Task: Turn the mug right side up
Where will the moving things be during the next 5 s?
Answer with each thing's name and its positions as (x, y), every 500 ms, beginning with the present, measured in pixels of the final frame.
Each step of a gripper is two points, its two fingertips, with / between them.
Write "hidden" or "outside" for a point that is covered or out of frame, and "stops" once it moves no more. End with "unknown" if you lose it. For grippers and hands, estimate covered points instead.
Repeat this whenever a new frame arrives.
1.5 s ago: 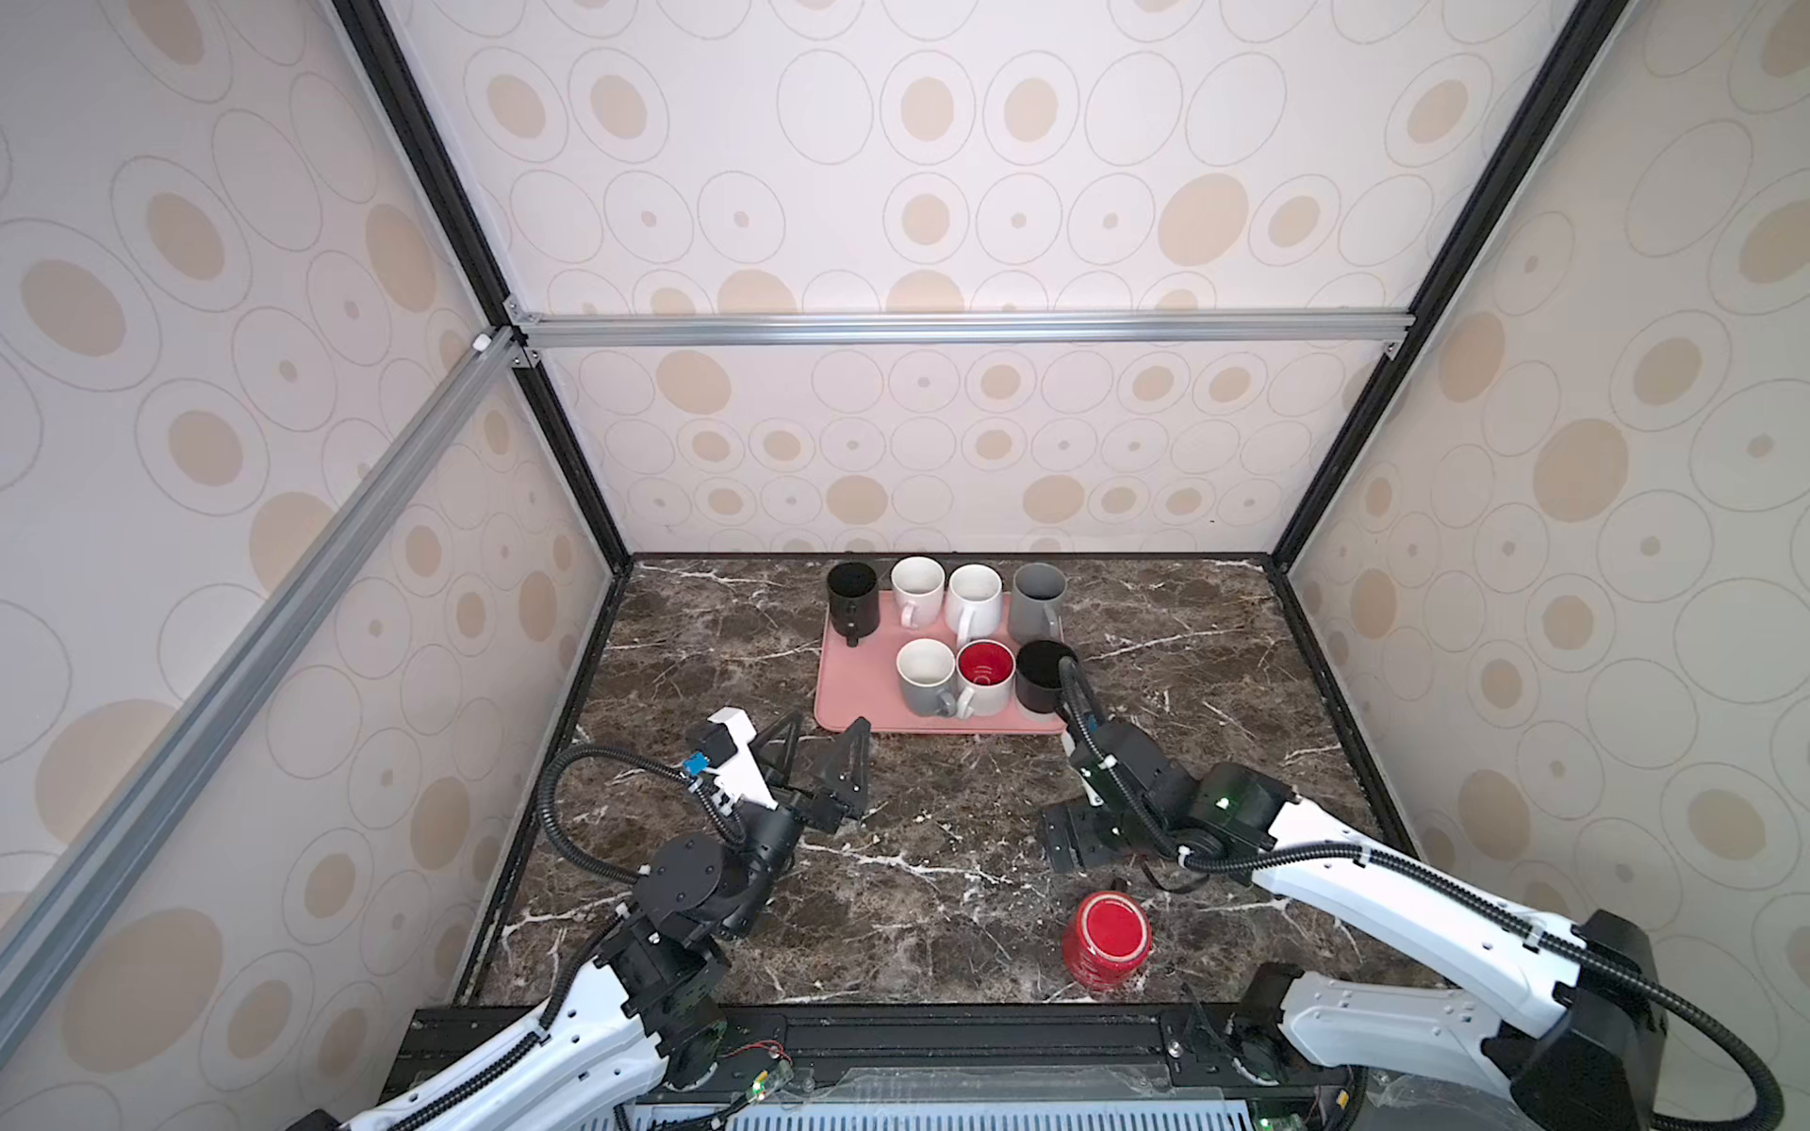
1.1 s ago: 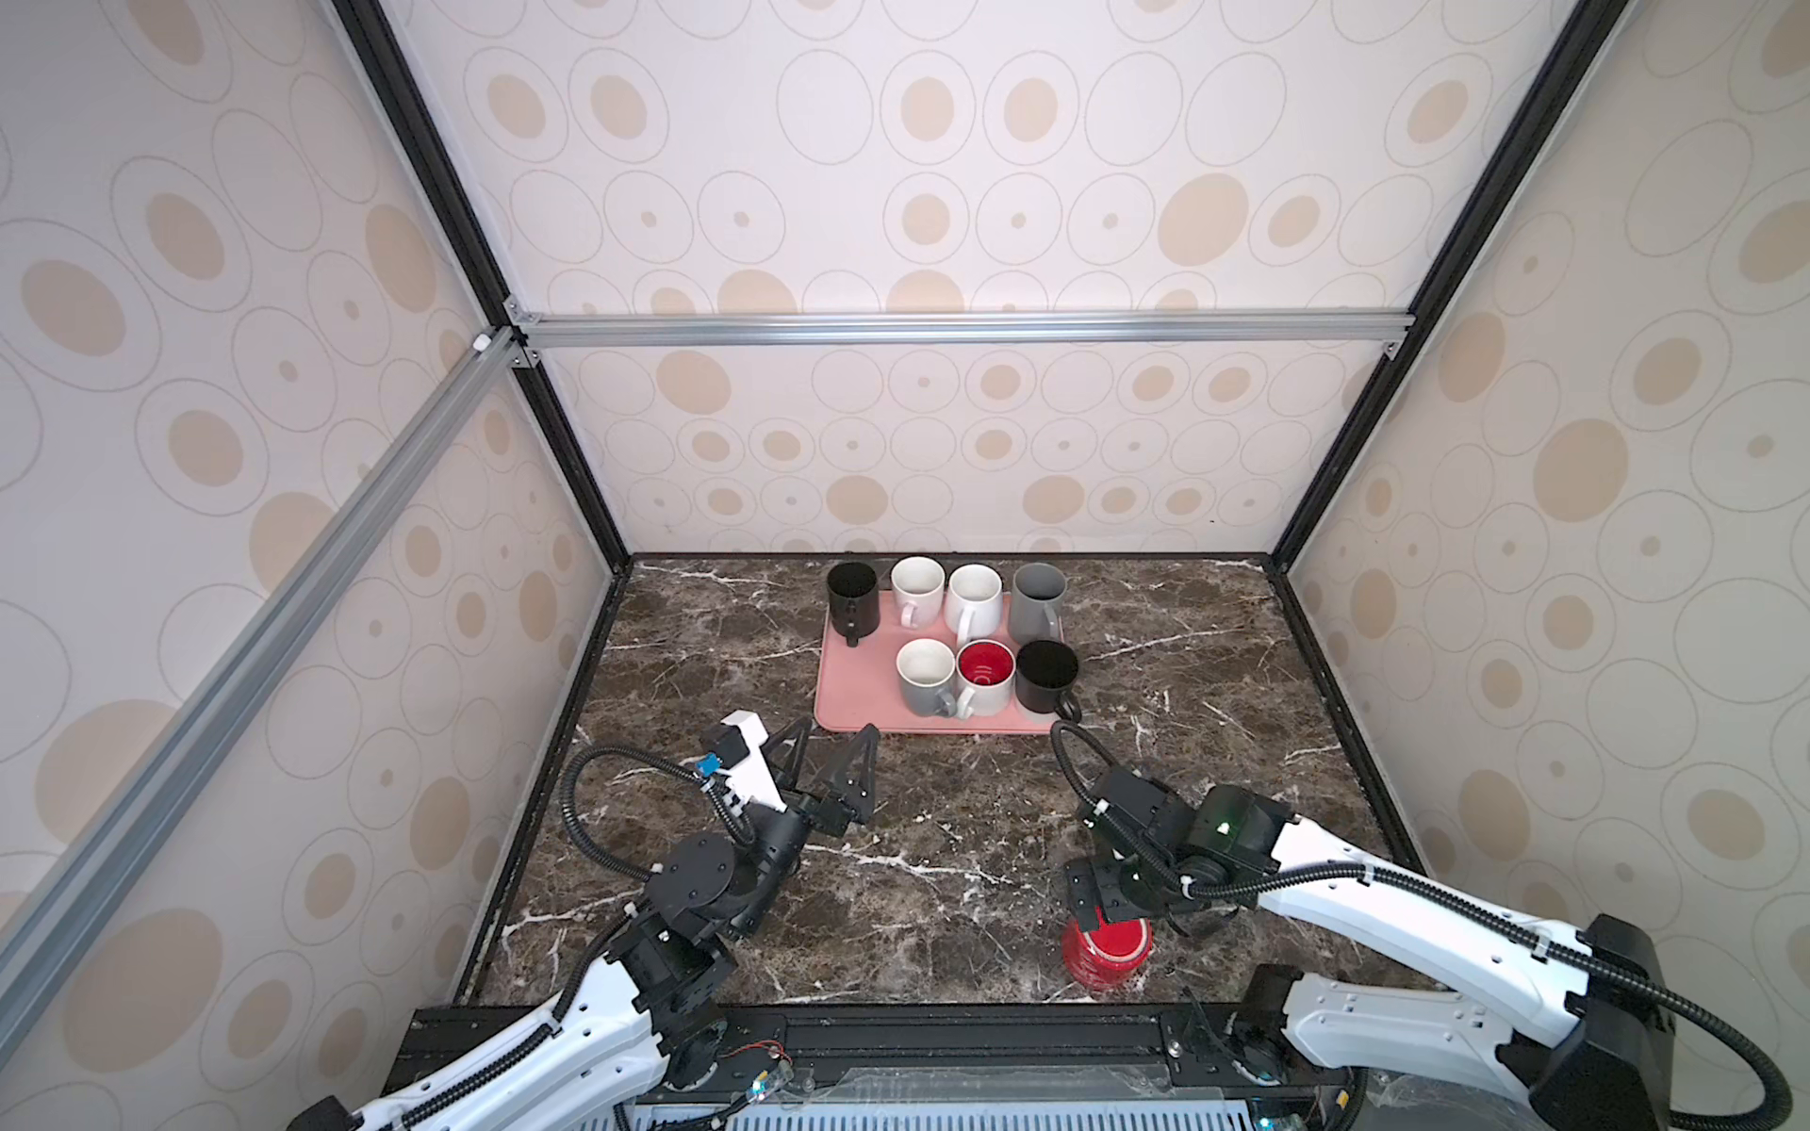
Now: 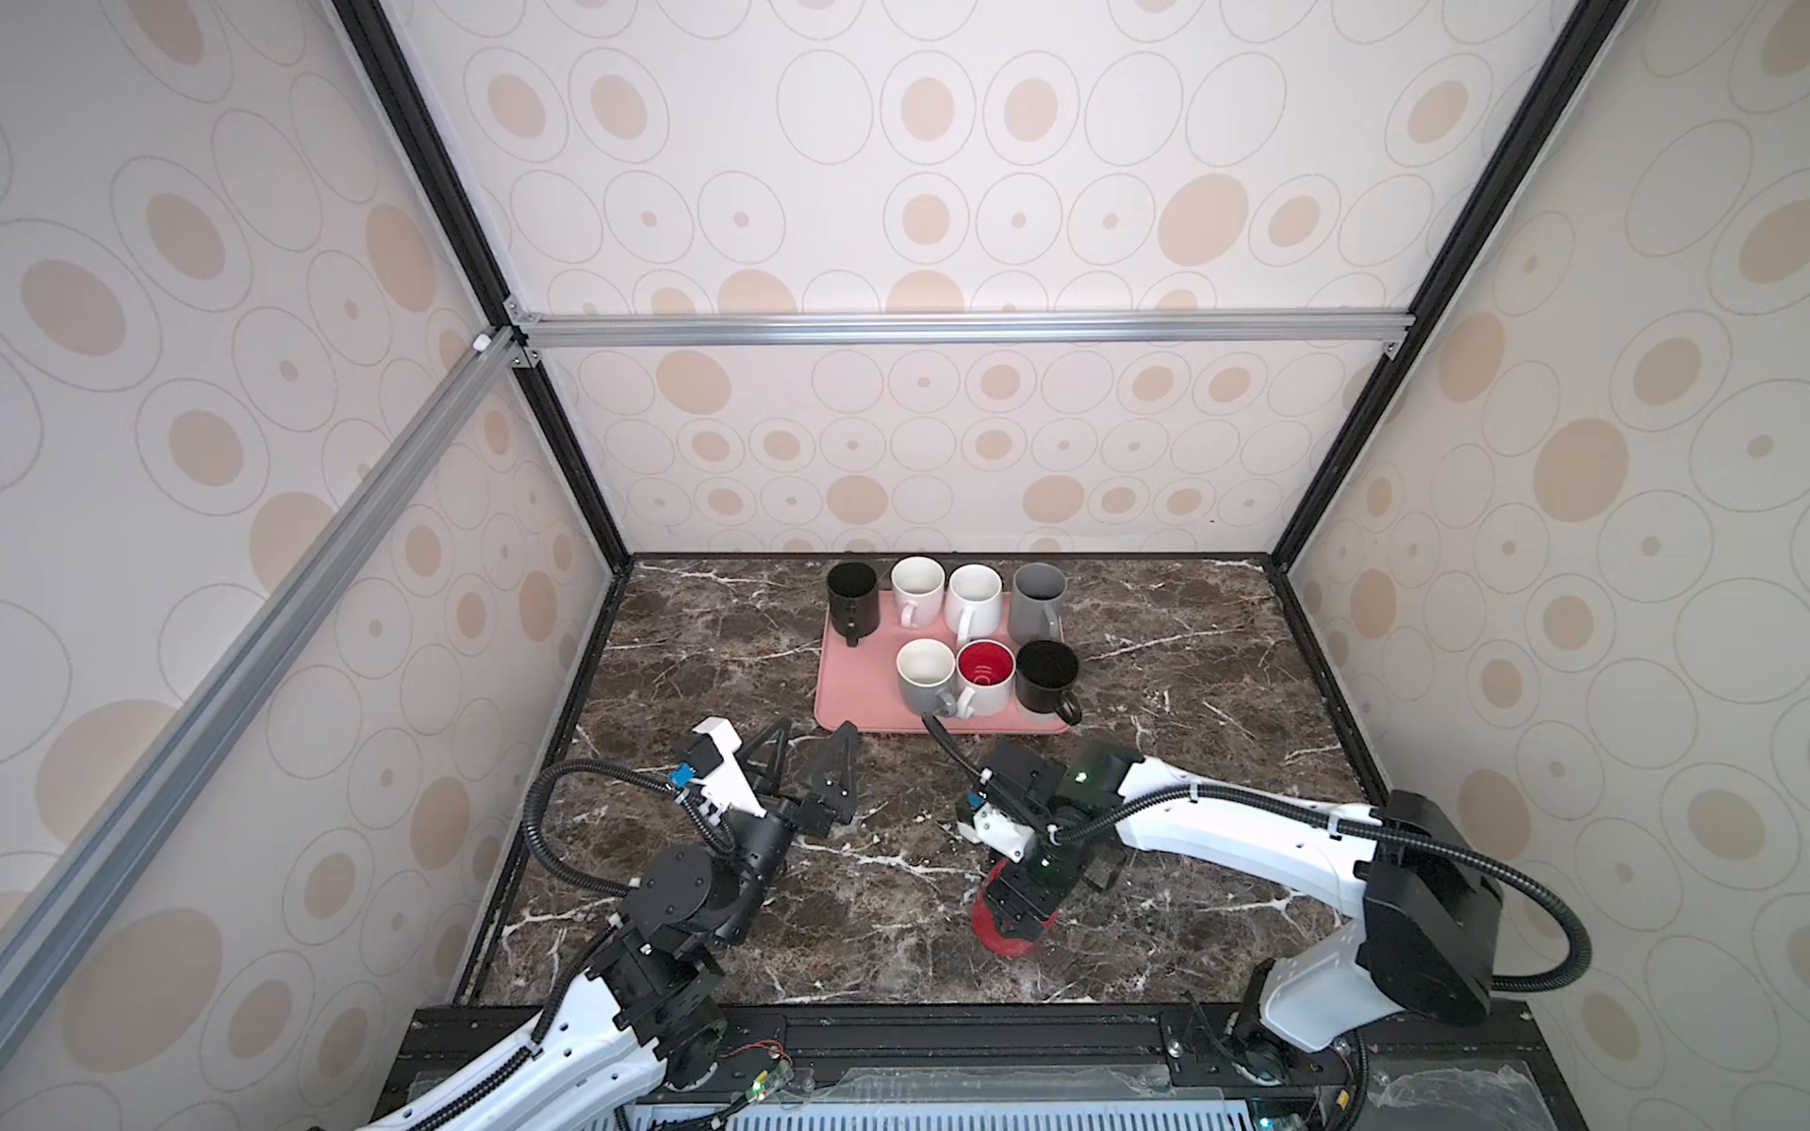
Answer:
red mug: (1013, 910) (1004, 893) (995, 875) (987, 857) (1013, 847) (1039, 838) (1029, 839) (996, 846) stops
robot's left gripper: (791, 716)/(850, 721) (757, 723)/(813, 727) (758, 727)/(817, 730) (769, 726)/(829, 728) (797, 727)/(859, 731) (905, 734)/(959, 753) (917, 737)/(965, 755) (908, 758)/(954, 777) (929, 813)/(972, 833) (956, 854)/(985, 871) (942, 852)/(965, 868)
robot's right gripper: (1003, 930)/(1040, 882) (975, 897)/(999, 833) (956, 864)/(1000, 806) (934, 844)/(994, 800) (1026, 864)/(1091, 828) (1061, 844)/(1128, 826) (1011, 826)/(1061, 813) (967, 811)/(1003, 797) (985, 788)/(1026, 772) (995, 784)/(1039, 769) (998, 781)/(1042, 768)

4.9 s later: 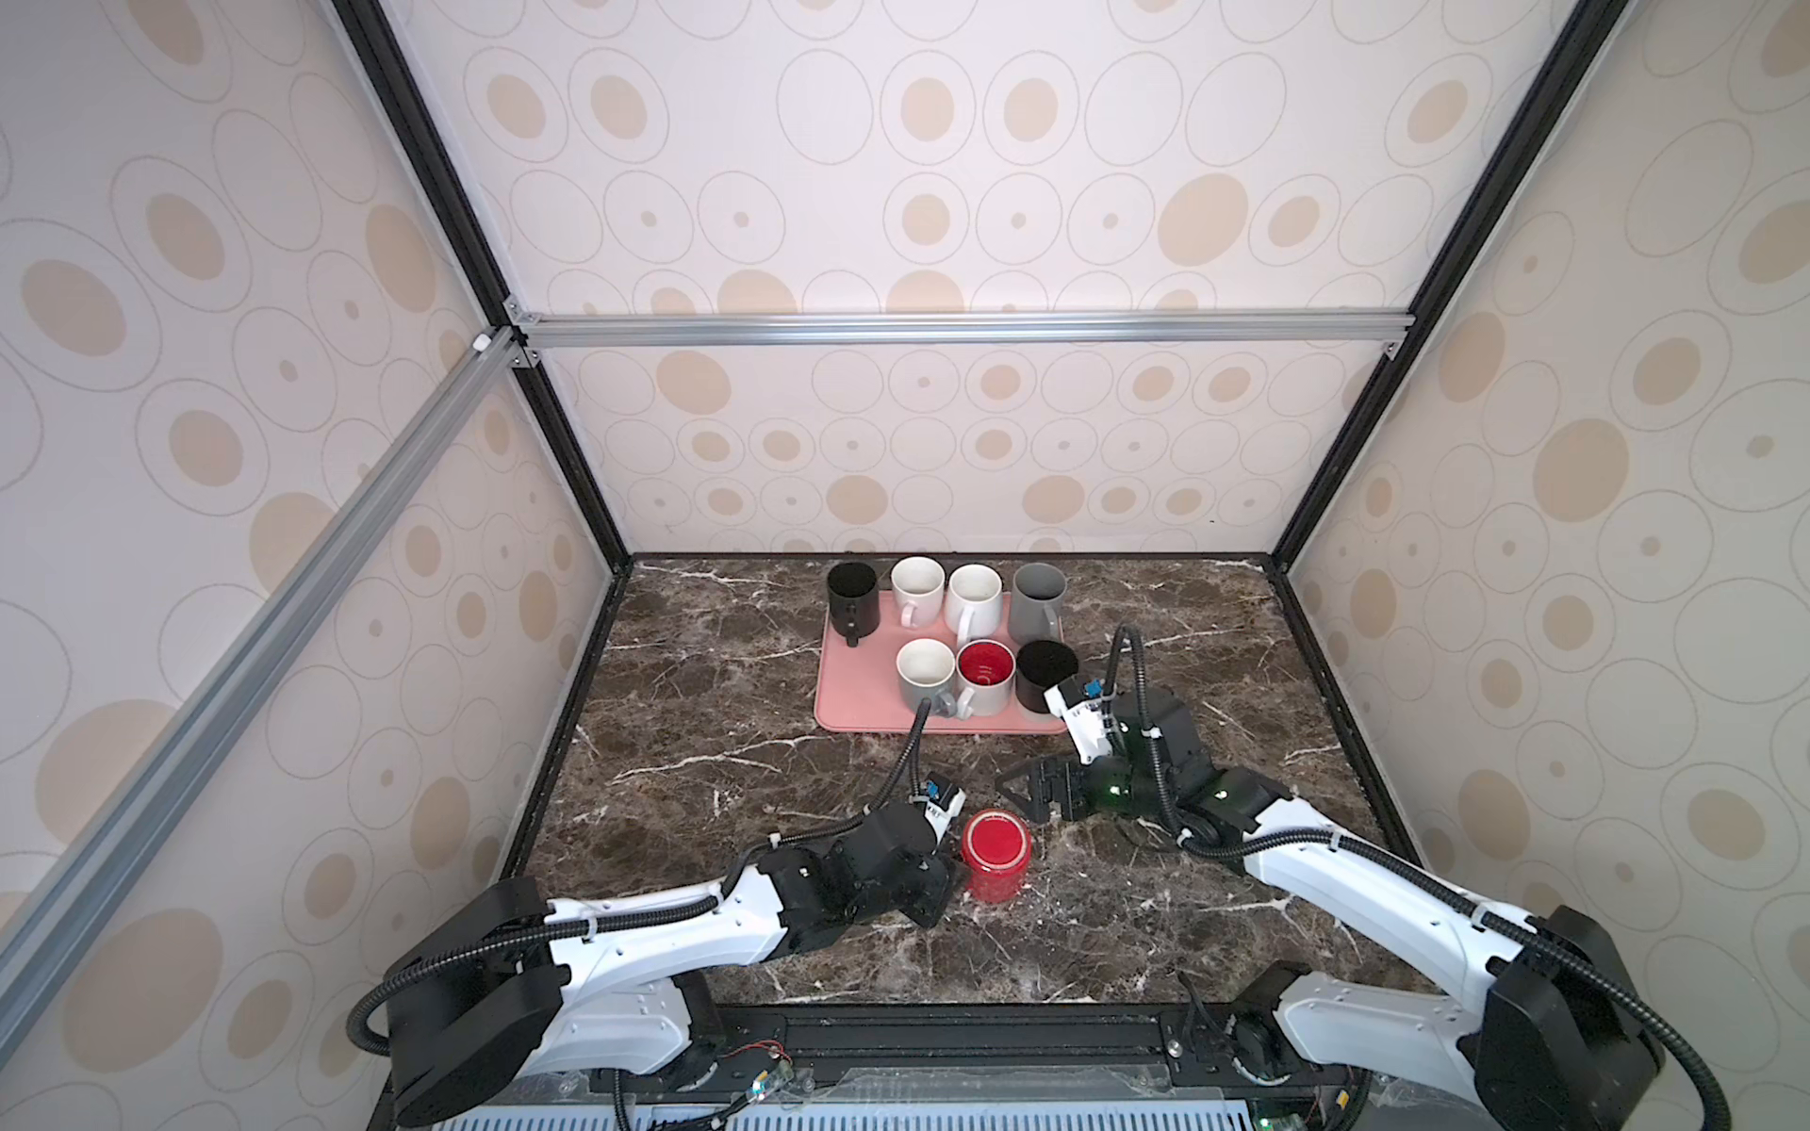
red mug: (995, 857) (1001, 849) (1006, 842) (1009, 834) (1005, 827) (999, 825) (995, 823) (995, 820) (991, 820) (983, 791) (972, 706)
robot's left gripper: (943, 854)/(968, 870) (959, 854)/(972, 864) (976, 852)/(987, 862) (986, 852)/(991, 857) (972, 833)/(991, 849) (959, 827)/(980, 843) (957, 826)/(981, 844) (965, 830)/(977, 840) (965, 832)/(971, 837) (957, 812)/(963, 817) (926, 724)/(933, 727)
robot's right gripper: (998, 782)/(1042, 769) (999, 779)/(1043, 767) (1005, 782)/(1050, 771) (1013, 780)/(1057, 768) (1016, 778)/(1060, 767) (1016, 778)/(1060, 768) (1015, 780)/(1058, 770) (1014, 780)/(1057, 771) (1014, 780)/(1057, 771) (1031, 776)/(1070, 760) (1046, 768)/(1074, 744)

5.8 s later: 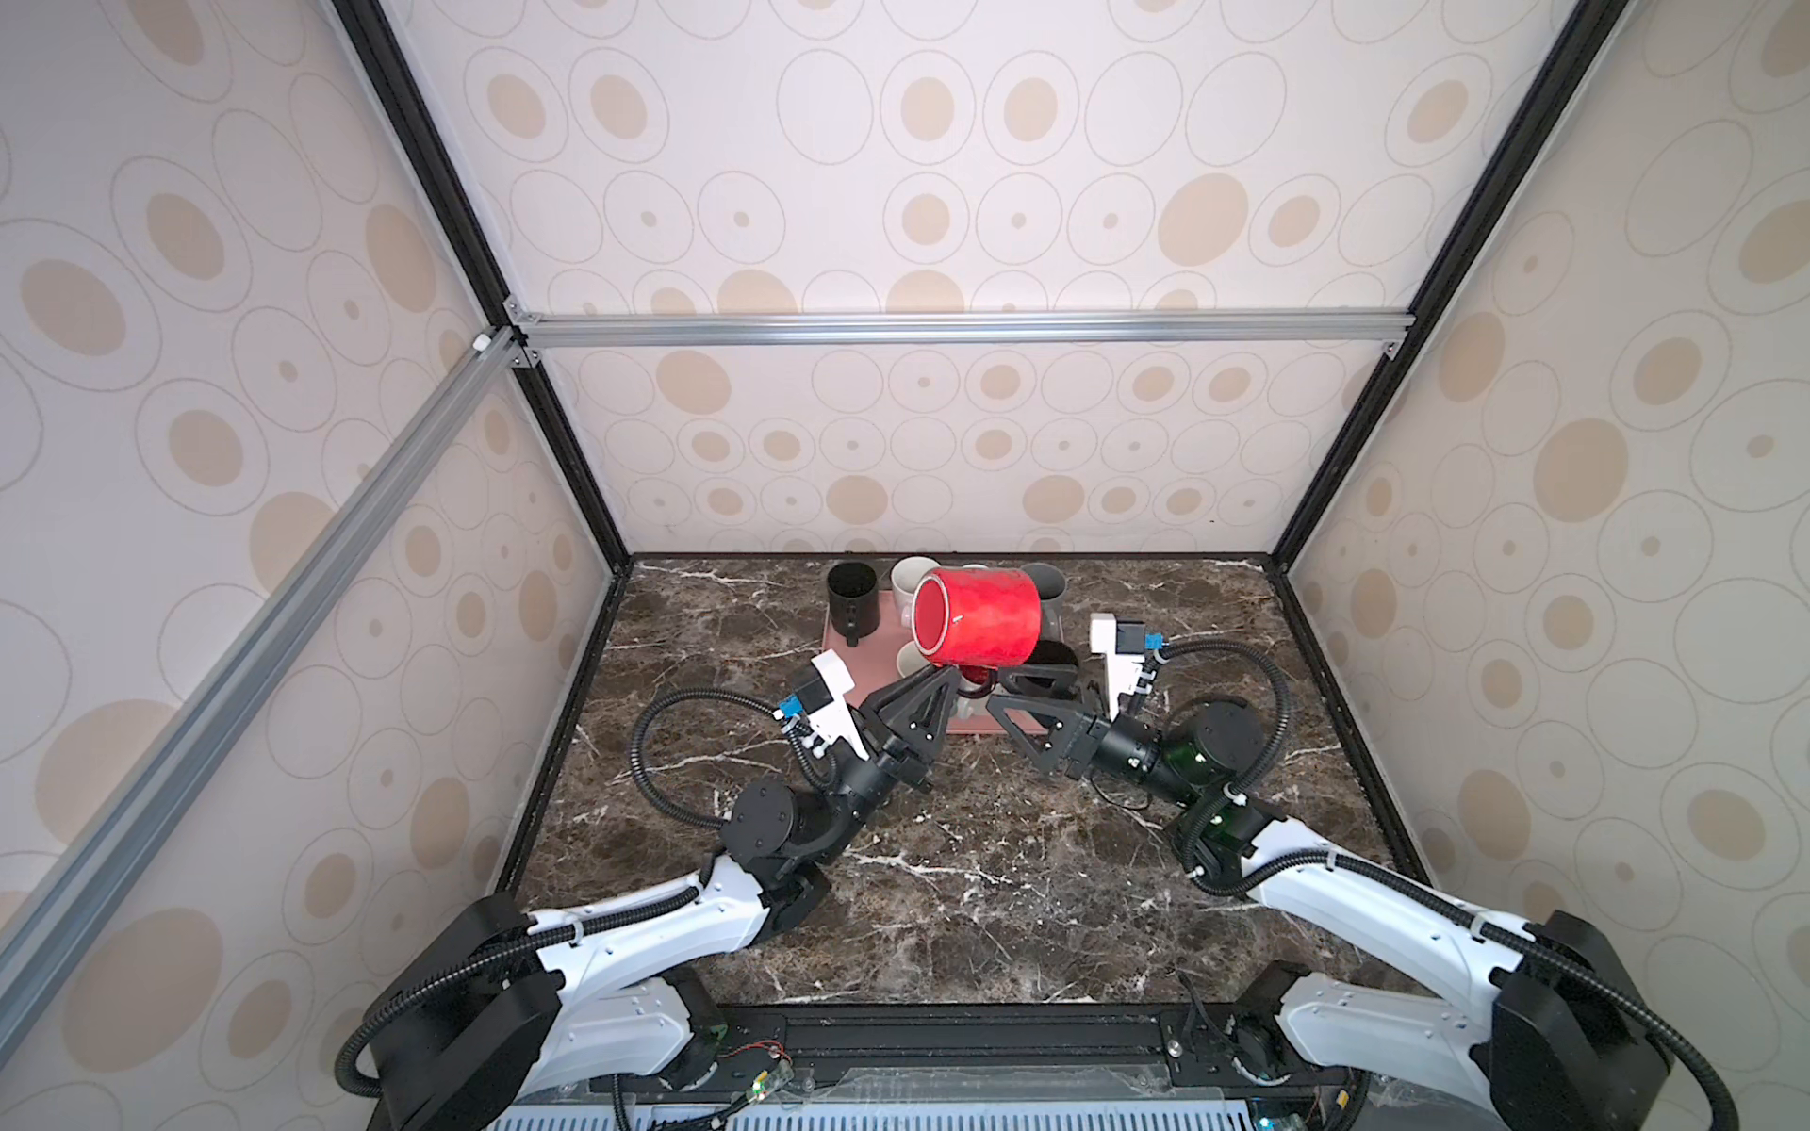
red mug: (976, 616) (963, 620) (947, 625) (931, 631) (864, 671) (847, 685) stops
robot's left gripper: (950, 660)/(955, 664) (940, 657)/(944, 661) (909, 655)/(924, 668) (816, 662)/(861, 673) (746, 682)/(799, 682) (732, 692)/(786, 689) (733, 695)/(788, 692) (734, 696)/(790, 692) (769, 686)/(840, 679) (729, 654)/(807, 638) (652, 675)/(725, 660)
robot's right gripper: (991, 705)/(995, 676) (970, 688)/(968, 669) (958, 684)/(958, 680) (955, 682)/(958, 681) (887, 704)/(894, 701) (871, 716)/(877, 712) (865, 714)/(870, 710) (850, 717)/(889, 691) (918, 738)/(972, 707) (1047, 701)/(1121, 695) (1117, 699)/(1194, 712)

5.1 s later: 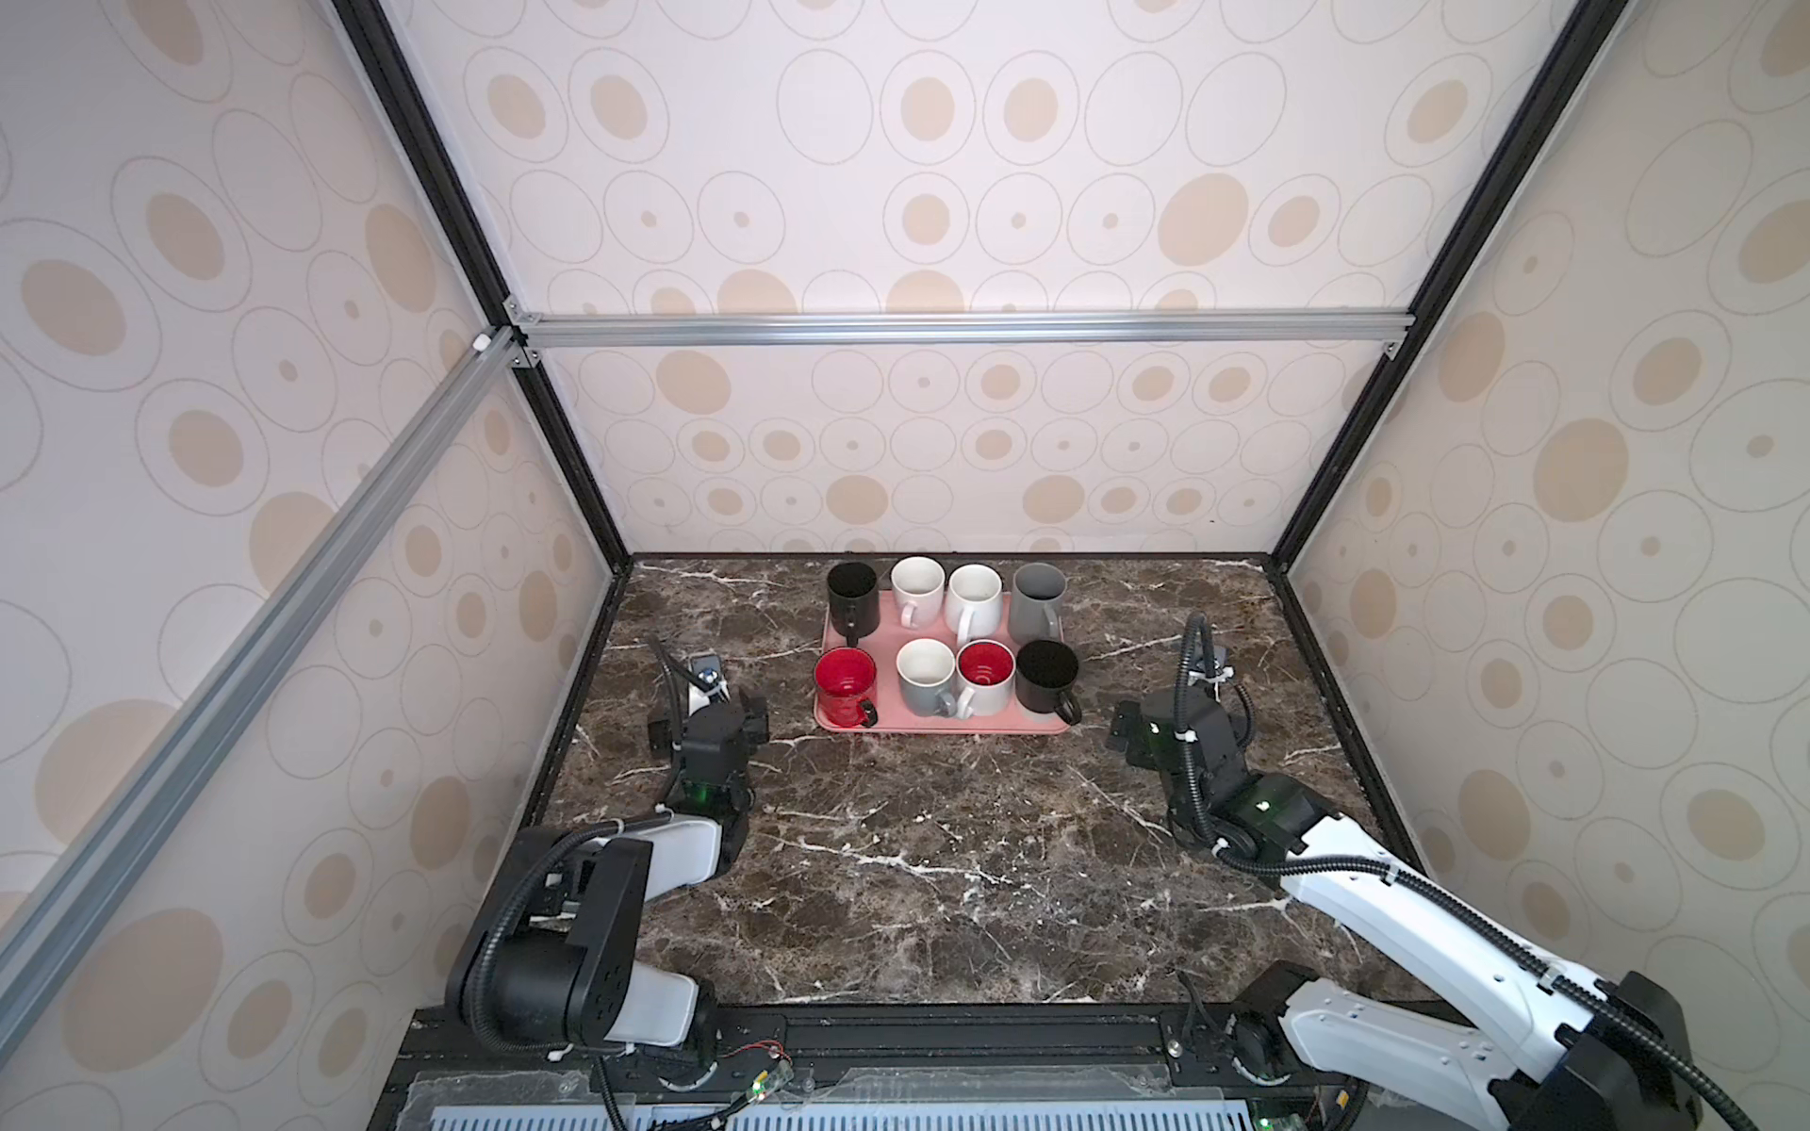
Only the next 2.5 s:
robot's right gripper: (1126, 697)/(1204, 712) (1132, 701)/(1209, 709) (1185, 715)/(1258, 728) (1157, 710)/(1224, 715) stops

